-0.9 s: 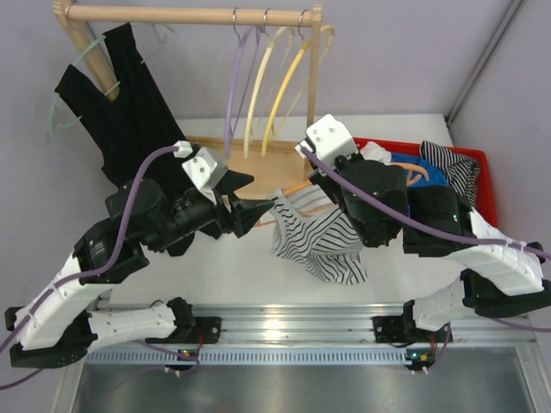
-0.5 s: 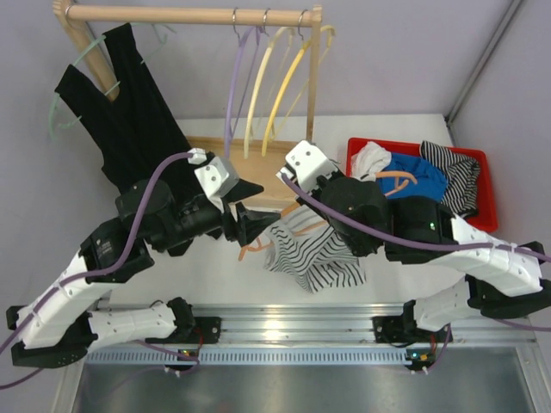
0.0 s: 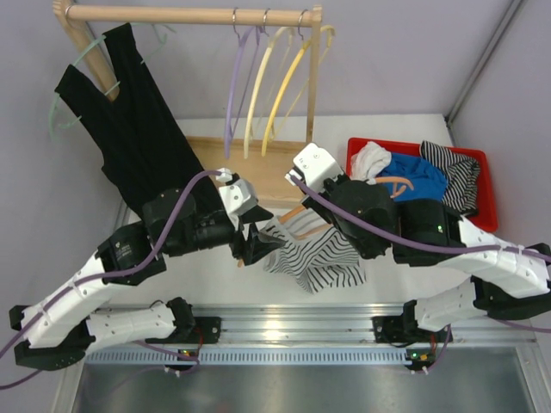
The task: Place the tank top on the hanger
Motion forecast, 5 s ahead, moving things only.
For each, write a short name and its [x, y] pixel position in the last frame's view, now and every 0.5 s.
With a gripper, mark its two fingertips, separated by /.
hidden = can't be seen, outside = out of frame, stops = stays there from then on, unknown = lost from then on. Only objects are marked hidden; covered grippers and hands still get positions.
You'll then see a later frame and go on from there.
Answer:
black-and-white striped tank top: [314, 250] [314, 251] [312, 257] [307, 266] [299, 256] [286, 236] [252, 205] [214, 173] [205, 152] [194, 142] [189, 141]
orange hanger: [324, 215] [320, 219] [316, 224] [302, 230] [277, 221] [246, 209] [205, 166] [180, 125] [172, 94] [149, 82] [146, 80]
robot's left gripper: [273, 216]/[285, 241] [280, 230]/[288, 248] [285, 240]/[287, 244] [277, 251]/[279, 253] [263, 249]/[266, 251] [239, 229]/[242, 229] [196, 178]/[200, 178] [174, 139]/[178, 139] [165, 111]/[169, 110] [146, 97]/[150, 96] [143, 94]/[147, 93]
robot's right gripper: [316, 180]/[319, 176] [313, 183]/[316, 180] [309, 188]/[313, 184] [289, 210]/[314, 185] [297, 206]/[333, 179] [319, 203]/[357, 180] [322, 206]/[359, 183] [317, 204]/[354, 179] [312, 202]/[349, 176] [302, 203]/[338, 175] [291, 208]/[326, 178]

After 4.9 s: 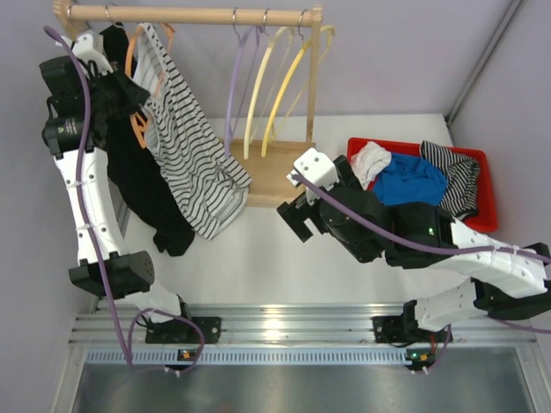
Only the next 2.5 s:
black-and-white striped tank top: [189, 141] [189, 141] [188, 141] [181, 139] [172, 133] [172, 133]
robot's left gripper: [143, 94]/[146, 93] [137, 98]/[149, 94] [117, 93]/[135, 88] [160, 115]/[174, 114] [226, 198]/[236, 198] [258, 248]/[267, 250]
robot's right gripper: [292, 208]/[326, 178] [290, 209]/[324, 180] [295, 213]/[329, 184] [302, 219]/[335, 192] [316, 235]/[350, 211] [323, 262]/[354, 248]

